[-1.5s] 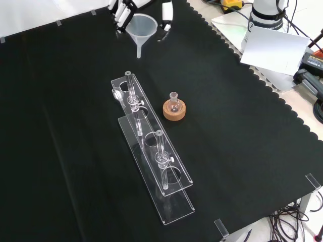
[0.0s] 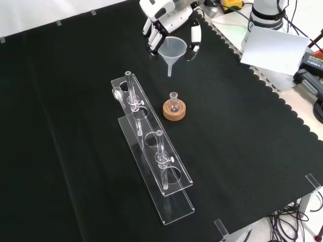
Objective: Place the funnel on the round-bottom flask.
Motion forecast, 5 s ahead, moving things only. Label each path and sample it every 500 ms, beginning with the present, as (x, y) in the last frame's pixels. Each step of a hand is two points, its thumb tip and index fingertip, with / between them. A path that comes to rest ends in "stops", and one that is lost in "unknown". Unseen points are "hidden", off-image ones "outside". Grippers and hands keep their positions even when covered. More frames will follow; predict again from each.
translucent plastic funnel: (172, 52) (175, 64) (176, 70) (174, 74) (174, 77) (175, 81) (175, 85) (176, 87) (175, 87) stops
white five-fingered robot hand: (188, 58)/(153, 56) (191, 70)/(157, 70) (192, 76)/(158, 76) (189, 80)/(156, 80) (190, 82)/(157, 82) (190, 86)/(158, 87) (191, 91)/(158, 92) (192, 93)/(159, 94) (191, 92)/(159, 93) (191, 91)/(158, 91) (191, 90)/(158, 90)

